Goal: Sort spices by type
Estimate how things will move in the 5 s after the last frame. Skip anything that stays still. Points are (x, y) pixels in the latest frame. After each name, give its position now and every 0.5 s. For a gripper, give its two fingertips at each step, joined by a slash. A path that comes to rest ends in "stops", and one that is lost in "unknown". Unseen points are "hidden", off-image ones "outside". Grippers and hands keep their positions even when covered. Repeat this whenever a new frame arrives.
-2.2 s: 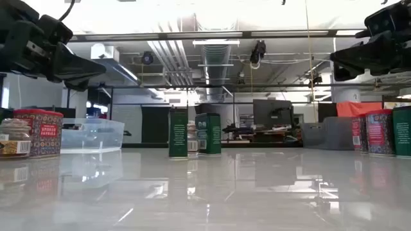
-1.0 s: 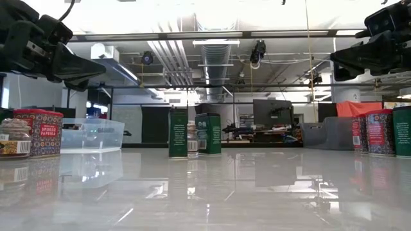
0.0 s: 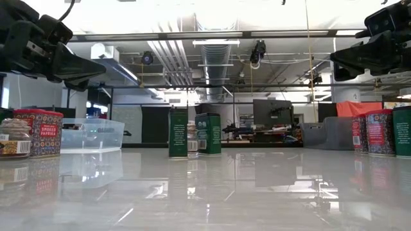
robot's right gripper: (334, 71)/(332, 71) (334, 71)/(332, 71) (334, 71)/(332, 71) (327, 27)/(326, 29) (293, 29)/(292, 31) (236, 66)/(238, 69) (214, 67)/(225, 75) (211, 104)/(226, 110) (202, 109)/(219, 114) (198, 115)/(215, 119) (199, 123)/(212, 126)

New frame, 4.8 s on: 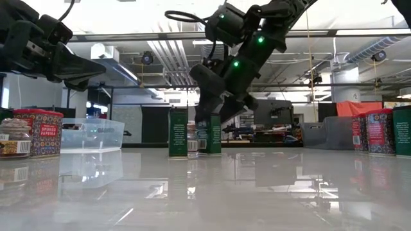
green spice tin: (208, 134) (212, 133) (249, 81) (309, 88) (330, 106) (331, 117) hidden hidden hidden hidden hidden
robot's right gripper: (197, 122)/(213, 126) (203, 119)/(211, 121) (244, 72)/(250, 74) (308, 84)/(317, 84) (322, 96)/(331, 95) (323, 116)/(333, 117) (327, 121)/(337, 122) (329, 126)/(341, 127) (325, 122)/(339, 123) (314, 95)/(330, 97) (283, 56)/(295, 65)

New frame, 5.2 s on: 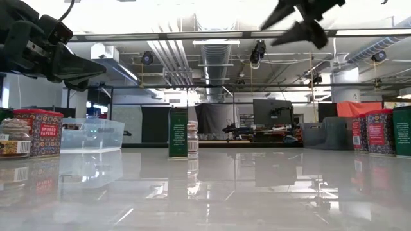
green spice tin: (178, 133) (178, 133) (178, 133) (178, 133) (178, 133) (178, 133) (185, 126) (196, 113) (245, 90) (315, 82) (343, 85)
robot's right gripper: (258, 33)/(267, 45) (204, 70)/(221, 81) (149, 70)/(186, 80) (148, 75)/(183, 88) (157, 110)/(191, 118) (164, 115)/(190, 121) (170, 118)/(184, 121) (174, 112)/(187, 115) (244, 71)/(255, 72) (306, 69)/(316, 69) (340, 77)/(350, 76)

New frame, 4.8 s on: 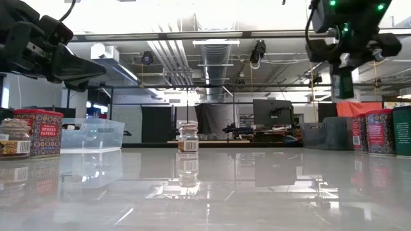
green spice tin: (343, 82) (343, 89) (339, 96) (340, 102) (341, 109) (342, 117) (342, 125) (337, 121) hidden hidden hidden
robot's right gripper: (333, 74)/(344, 73) (337, 83)/(347, 82) (331, 90)/(340, 88) (332, 98)/(341, 97) (335, 92)/(344, 91) (338, 111)/(348, 111) (334, 113)/(344, 113) (328, 112)/(337, 113) (336, 120)/(346, 120) (335, 124)/(345, 125) (330, 124)/(341, 125)

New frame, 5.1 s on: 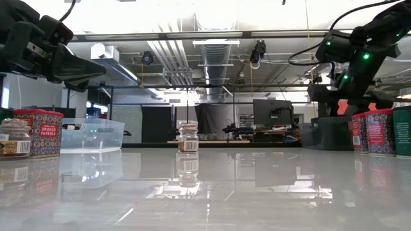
robot's right gripper: (329, 122)/(340, 124) (320, 113)/(334, 115) (334, 116)/(348, 117) (341, 117)/(344, 117) (339, 117)/(339, 117) (339, 117)/(339, 117) (316, 107)/(316, 107) (310, 114)/(310, 114) (315, 122)/(325, 122) (320, 122)/(328, 122) (321, 118)/(331, 117)

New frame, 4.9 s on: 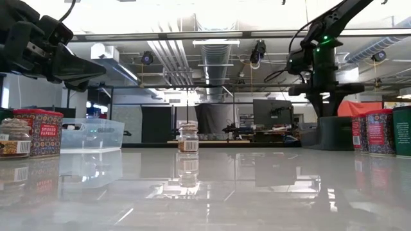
robot's right gripper: (322, 120)/(331, 120) (309, 92)/(322, 93) (318, 65)/(338, 75) outside outside outside stops

